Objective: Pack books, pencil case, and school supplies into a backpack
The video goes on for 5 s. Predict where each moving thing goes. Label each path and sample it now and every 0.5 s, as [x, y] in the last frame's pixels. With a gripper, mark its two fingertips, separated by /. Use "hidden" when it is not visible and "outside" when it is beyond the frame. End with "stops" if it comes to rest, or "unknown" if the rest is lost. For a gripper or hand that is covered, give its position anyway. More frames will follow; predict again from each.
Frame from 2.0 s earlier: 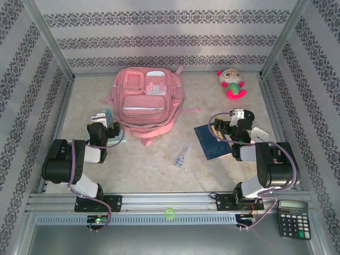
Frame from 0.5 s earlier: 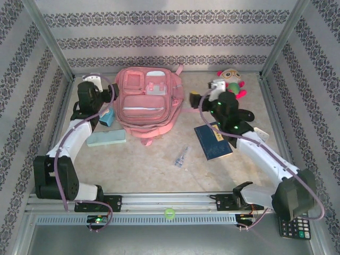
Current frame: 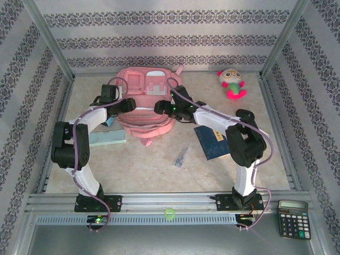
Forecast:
pink backpack: [148, 102] [146, 101] [149, 107] [151, 113] [153, 116] [153, 116] [154, 118] [155, 121] stops
left gripper: [136, 106]/[136, 109] [143, 109]/[143, 113] [149, 116]/[150, 120] [156, 122]/[157, 127] [161, 128]/[162, 133] [165, 135]/[165, 138] [162, 131]/[162, 133] [159, 126]/[159, 129] [156, 122]/[156, 125] [154, 120]/[154, 122] [153, 117]/[153, 120]
right gripper: [155, 107]/[155, 112] [155, 108]/[157, 114] [168, 112]/[170, 117] [181, 115]/[182, 120] [189, 118]/[190, 123] [190, 121]/[191, 125] [194, 119]/[195, 124] [198, 118]/[199, 123] [202, 117]/[202, 122] [197, 115]/[198, 121] [193, 114]/[193, 120]

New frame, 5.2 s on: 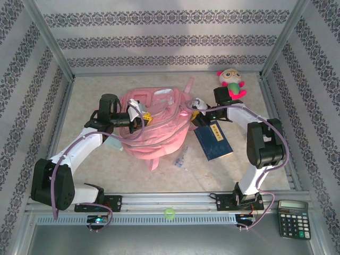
pink backpack: [155, 122] [156, 120] [155, 118] [152, 114] [152, 111] [156, 115] [158, 118] [161, 114] [161, 110] stops
left gripper: [152, 116]/[152, 119] [153, 114]/[153, 117] [155, 113]/[155, 116] [160, 115]/[160, 118] [165, 115]/[165, 118] [167, 115]/[167, 118] [166, 114]/[166, 117] [162, 107]/[163, 112] [156, 116]/[159, 125] [156, 126]/[159, 134] [159, 127]/[160, 131]
right gripper: [191, 113]/[191, 120] [191, 116]/[191, 121] [187, 121]/[188, 124] [176, 127]/[177, 129] [166, 128]/[166, 131] [176, 122]/[180, 130] [178, 119]/[187, 131] [171, 118]/[176, 124] [166, 115]/[168, 118] [164, 114]/[165, 117] [163, 113]/[164, 116]

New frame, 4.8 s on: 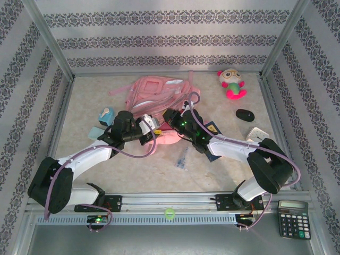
pink backpack: [160, 109] [160, 108] [160, 109] [164, 112] [167, 113] [166, 111] [165, 109] [165, 110] [167, 118] [164, 117] [159, 108]
left gripper: [159, 127]/[161, 132] [158, 125]/[158, 128] [146, 124]/[146, 126] [140, 114]/[141, 116] [136, 106]/[137, 109] [137, 108]/[138, 111] [138, 110]/[139, 113] [137, 110]/[138, 113] [135, 106]/[136, 109] [135, 105]/[136, 107] [140, 109]/[141, 111]
right gripper: [163, 114]/[164, 117] [163, 113]/[164, 116] [167, 109]/[168, 112] [171, 105]/[172, 108] [173, 103]/[174, 105] [167, 103]/[168, 105] [162, 103]/[163, 106] [160, 102]/[161, 105] [163, 99]/[164, 102] [160, 96]/[161, 99] [154, 104]/[159, 110]

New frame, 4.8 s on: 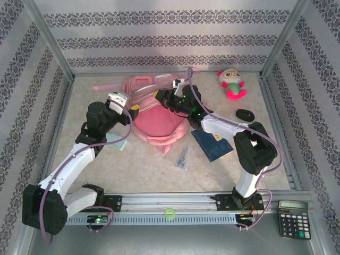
left gripper: [138, 105]/[139, 108] [143, 114]/[144, 116] [151, 122]/[151, 125] [153, 125]/[153, 129] [147, 123]/[147, 126] [140, 124]/[140, 127] [167, 117]/[167, 124] [190, 127]/[190, 133] [208, 133]/[207, 140] stops
right gripper: [153, 94]/[154, 96] [155, 119]/[166, 132] [157, 125]/[165, 135] [155, 127]/[162, 137] [150, 125]/[157, 137] [153, 132]/[161, 140] [221, 117]/[228, 126] [221, 129]/[230, 138] [220, 138]/[230, 148] [219, 140]/[229, 149] [221, 142]/[228, 148]

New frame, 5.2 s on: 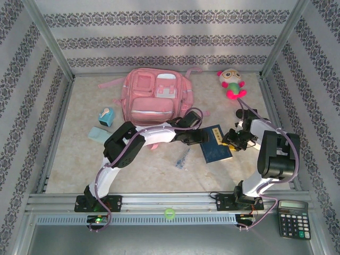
dark blue book: [215, 144] [216, 143] [216, 141] [216, 138] [212, 138] [208, 125] [205, 115] [197, 121] [187, 136] [175, 145] [173, 141]
left gripper: [209, 135]/[208, 141] [208, 134]/[208, 139] [209, 130]/[209, 134] [216, 126]/[216, 130] [213, 135]/[213, 140] [207, 130]/[207, 133] [202, 123]/[202, 125] [189, 120]/[190, 128] [171, 120]/[174, 137] [159, 123]/[163, 145] [160, 133]/[161, 144]
right gripper: [222, 143]/[228, 148] [223, 143]/[228, 148] [224, 142]/[227, 148] [220, 144]/[224, 149] [219, 143]/[223, 149] [223, 129]/[228, 137] [212, 122]/[222, 122] [198, 128]/[208, 123] [190, 140]/[195, 137] [181, 148]/[184, 145] [179, 144]/[183, 140]

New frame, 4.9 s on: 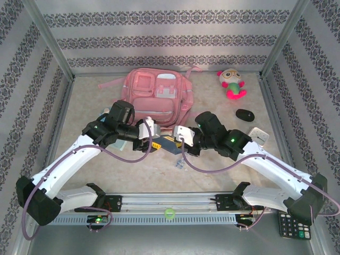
pink backpack: [157, 104] [157, 104] [157, 104] [157, 104] [157, 104] [157, 107] [158, 110] [158, 112] stops
dark blue book: [172, 142] [176, 134] [185, 127] [200, 115] [203, 120] [203, 122] [203, 125] [191, 128] [171, 120] [163, 109] [165, 114]
left gripper: [159, 133]/[161, 147] [161, 132]/[163, 135] [166, 122]/[168, 128] [157, 114]/[160, 124] [157, 114]/[157, 118] [158, 110]/[158, 113] [159, 105]/[158, 108] [159, 101]/[158, 104] stops
right gripper: [175, 146]/[178, 143] [195, 137]/[201, 126] [191, 135]/[194, 133] [204, 124]/[206, 123] [206, 128]/[208, 127] [205, 129]/[208, 128] [205, 130]/[207, 129] [193, 131]/[195, 130] [171, 123]/[173, 122] [162, 120]/[165, 117] [165, 122]/[173, 115]

